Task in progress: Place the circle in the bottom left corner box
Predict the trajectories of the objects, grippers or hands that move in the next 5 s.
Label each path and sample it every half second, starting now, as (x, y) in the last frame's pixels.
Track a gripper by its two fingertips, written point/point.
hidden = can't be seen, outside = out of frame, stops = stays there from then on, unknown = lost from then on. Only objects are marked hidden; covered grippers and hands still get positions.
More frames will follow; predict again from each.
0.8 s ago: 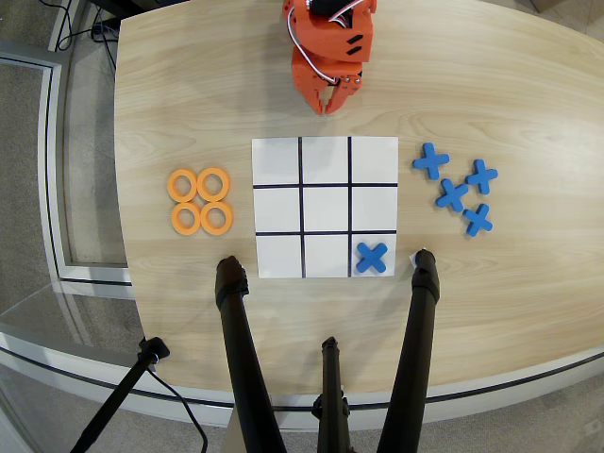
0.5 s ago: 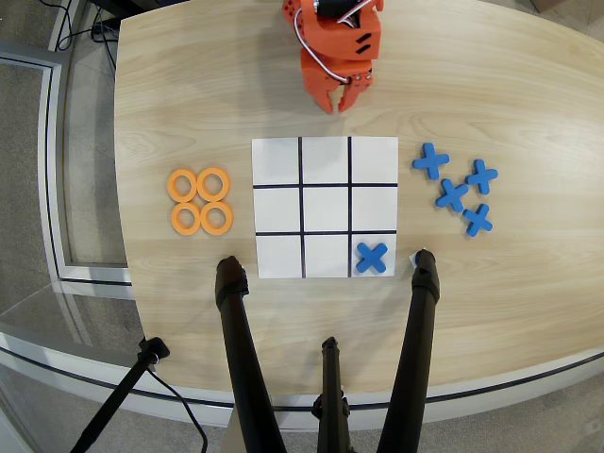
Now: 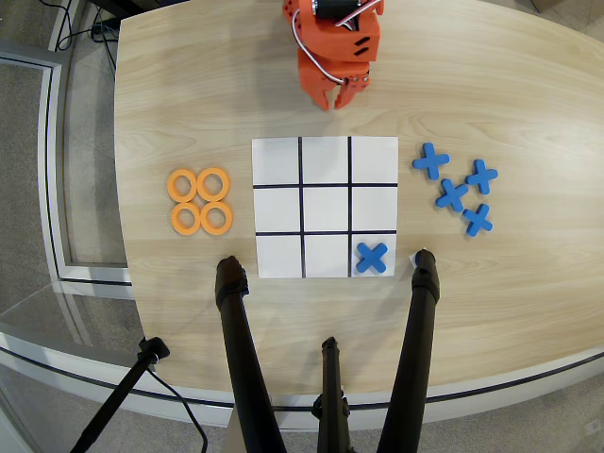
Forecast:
gripper: (329, 107)/(332, 107) (290, 158)/(309, 162) (245, 190)/(271, 200) (225, 193)/(248, 204) (216, 191)/(238, 202) (211, 189)/(233, 200) (215, 191)/(237, 201) (222, 186)/(243, 196) (223, 184)/(245, 194) (227, 155)/(248, 167) (223, 137)/(242, 149)

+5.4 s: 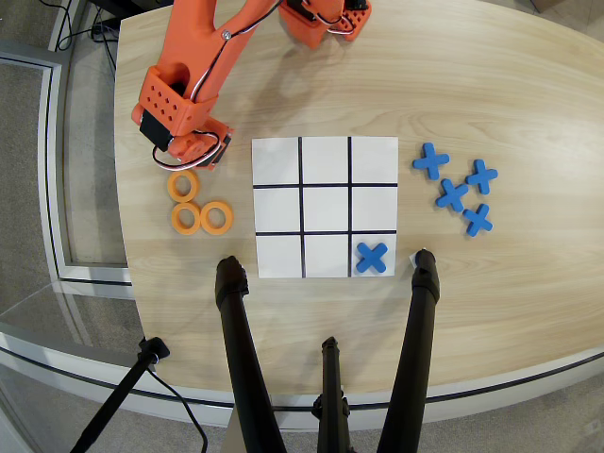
gripper: (223, 133)/(225, 135) (258, 116)/(261, 117) (364, 130)/(367, 130) (384, 160)/(388, 160) (390, 159)/(393, 159) (381, 159)/(390, 161) (396, 164)/(413, 166) (340, 124)/(355, 123) (320, 111)/(321, 111) (241, 61)/(241, 62) (234, 28)/(234, 28)

